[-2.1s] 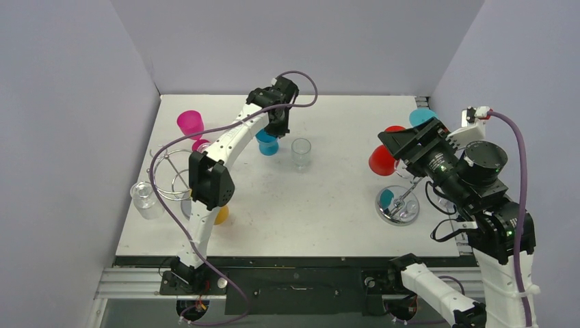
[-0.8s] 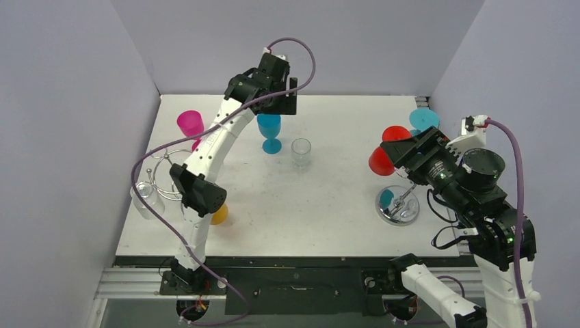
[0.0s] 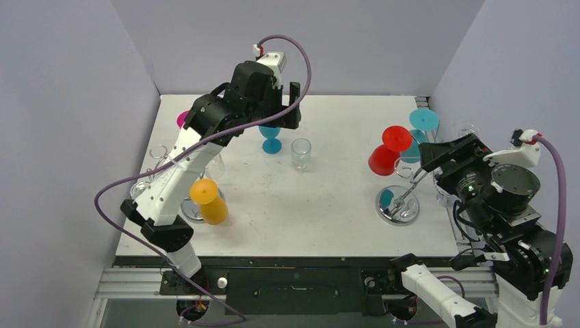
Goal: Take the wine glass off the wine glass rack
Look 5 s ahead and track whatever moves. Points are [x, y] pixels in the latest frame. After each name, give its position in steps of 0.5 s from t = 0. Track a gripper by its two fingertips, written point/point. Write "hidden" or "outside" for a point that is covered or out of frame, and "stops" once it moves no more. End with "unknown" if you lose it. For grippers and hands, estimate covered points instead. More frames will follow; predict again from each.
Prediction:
robot's left gripper: [271, 113]/[299, 116] [260, 141]/[287, 148] [265, 154]/[290, 162] [268, 153]/[292, 161] stops
robot's right gripper: [421, 143]/[437, 158] [424, 114]/[440, 132] [401, 132]/[413, 143] [401, 139]/[410, 148] [400, 138]/[407, 146] [403, 139]/[407, 144] [405, 141]/[405, 142] [408, 142]/[408, 142] [405, 139]/[410, 147] [400, 135]/[405, 143] [400, 135]/[402, 139]

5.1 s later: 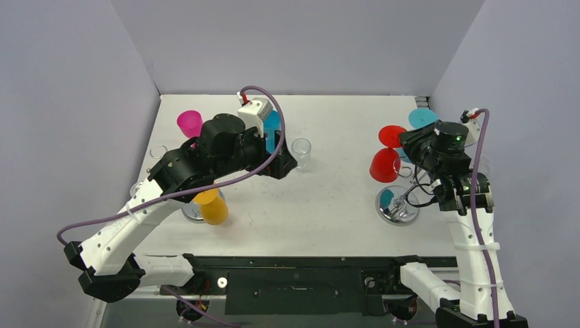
red wine glass: [388, 156] [396, 157] [397, 155] [395, 149] [397, 146] [402, 149] [395, 154] [373, 149] [349, 101] [337, 83] [330, 80]
robot's left gripper: [272, 155]/[296, 162] [272, 155]/[296, 162] [272, 155]/[296, 162] [271, 154]/[296, 162] [271, 154]/[295, 161] [271, 154]/[295, 161] [272, 152]/[297, 158] [285, 149]/[308, 153] [291, 118]/[312, 116] [303, 93]/[313, 90] [306, 82]/[307, 82]
robot's right gripper: [401, 136]/[402, 138] [402, 135]/[402, 135] [406, 133]/[406, 133] [403, 127]/[403, 127] [410, 124]/[410, 124] [414, 129]/[414, 129] [408, 135]/[408, 135] [386, 130]/[386, 130] [377, 74]/[377, 74] [366, 48]/[366, 48] [366, 53]/[366, 53]

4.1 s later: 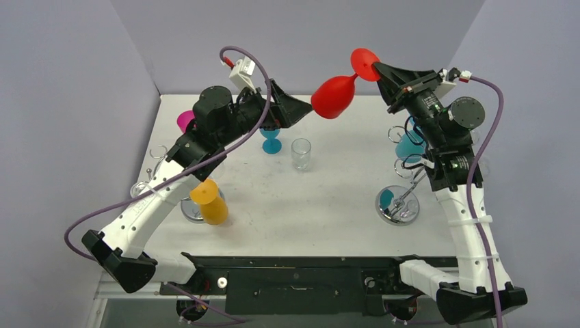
red wine glass: [343, 86] [336, 83] [329, 79] [308, 90] [270, 121] [268, 142] [266, 160] [267, 165] [273, 164] stops
robot's left gripper: [293, 109]/[311, 106] [305, 91]/[312, 87] [307, 82]/[307, 82] [303, 85]/[303, 85] [280, 122]/[280, 122] [282, 149]/[282, 149] [278, 161]/[278, 161] [277, 165]/[279, 166] [274, 158]/[284, 159] [271, 147]/[285, 150] [263, 149]/[280, 153]
robot's right gripper: [374, 65]/[374, 65] [364, 50]/[364, 50] [368, 53]/[368, 53] [381, 49]/[375, 69] [394, 76]/[404, 93] [402, 90]/[416, 106] [407, 96]/[422, 112] [406, 99]/[420, 114] [406, 100]/[421, 115] [416, 107]/[433, 124] [444, 111]/[456, 130]

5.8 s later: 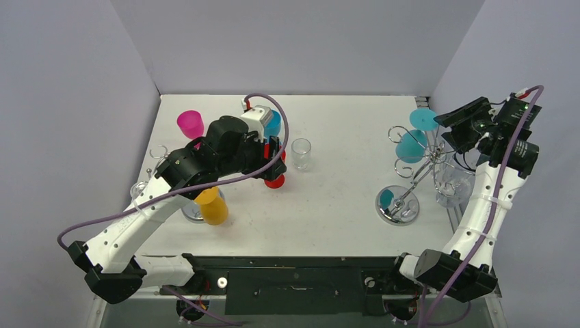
teal wine glass: [416, 137] [416, 137] [416, 137] [415, 137] [418, 137] [423, 139] [427, 139] [427, 137] [428, 136] [429, 136] [422, 136]
robot's right gripper: [437, 120]/[441, 132] [437, 116]/[441, 127] [432, 116]/[436, 126] [426, 116]/[430, 125] [426, 121]/[428, 124] [429, 119]/[429, 120] [428, 117]/[428, 117] [433, 112]/[433, 112] [439, 110]/[439, 110] [437, 114]/[437, 114] [427, 115]/[427, 115]

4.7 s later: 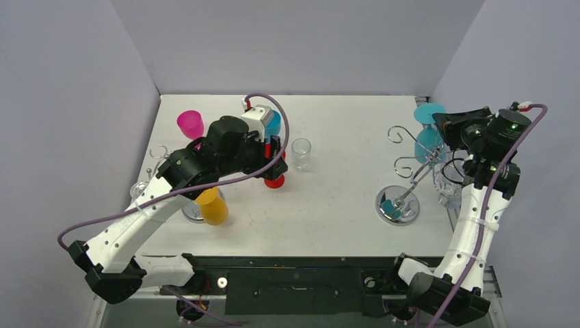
teal wine glass: [430, 136] [416, 135] [402, 126] [388, 98] [357, 82] [338, 75] [329, 71] [317, 67] [301, 88] [306, 109] [317, 127]
robot's left gripper: [270, 161]/[286, 166] [270, 161]/[286, 167] [275, 159]/[294, 164] [286, 134]/[311, 139] [298, 107]/[316, 103] [308, 91]/[318, 85] [311, 81]/[312, 79] [309, 73]/[309, 73] [308, 77]/[308, 77] [309, 117]/[309, 117] [321, 122]/[321, 122]
robot's right gripper: [434, 116]/[434, 116] [420, 116]/[420, 116] [407, 106]/[407, 106] [398, 74]/[398, 74] [376, 65]/[376, 65] [368, 59]/[368, 59] [367, 58]/[367, 58] [386, 57]/[374, 76] [415, 72]/[418, 92] [415, 94]/[424, 112] [421, 101]/[431, 118]

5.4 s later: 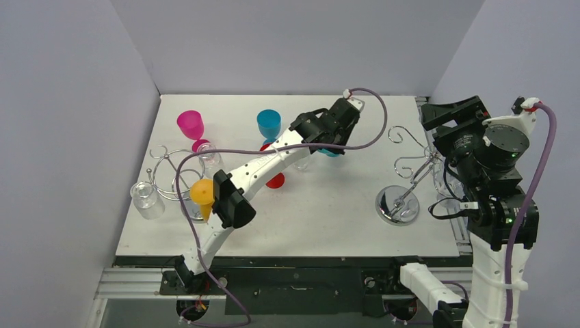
teal wine glass: [326, 142] [310, 161] [298, 173] stops
robot's left gripper: [338, 147]/[338, 147] [323, 167]/[323, 167] [308, 179]/[308, 179] [302, 179]/[305, 180] [304, 163]/[317, 169] [288, 154]/[312, 165] [280, 171]/[302, 183] stops
robot's right gripper: [425, 106]/[436, 124] [428, 109]/[439, 126] [426, 110]/[438, 127] [426, 110]/[438, 127] [425, 110]/[437, 128] [450, 115]/[466, 137] [478, 117]/[489, 142] [484, 138]/[493, 164] [490, 160]/[495, 178] [493, 165]/[497, 181] [494, 164]/[498, 177]

